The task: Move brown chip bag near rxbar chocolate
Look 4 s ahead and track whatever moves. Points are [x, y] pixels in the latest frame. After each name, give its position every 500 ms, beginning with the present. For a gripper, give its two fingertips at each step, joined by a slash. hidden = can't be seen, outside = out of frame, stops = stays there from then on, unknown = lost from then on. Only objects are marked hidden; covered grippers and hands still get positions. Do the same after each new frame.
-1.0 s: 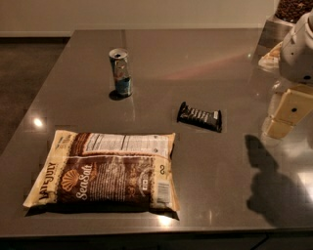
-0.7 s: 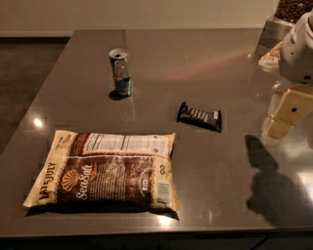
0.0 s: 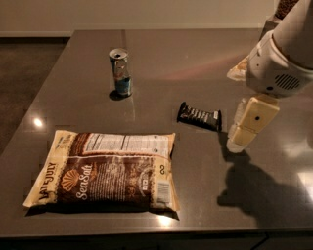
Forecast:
brown chip bag: [106, 170] [106, 170] [106, 170] [106, 170] [114, 162] [125, 151] [153, 133] [178, 125] [191, 122]
robot gripper: [234, 149]/[228, 76] [202, 167]/[194, 94] [177, 191]/[165, 116] [157, 198]/[144, 123] [154, 184]/[144, 129] [159, 161]/[155, 134] [179, 134]/[176, 122] [203, 123]/[200, 110] [218, 119]/[214, 106]

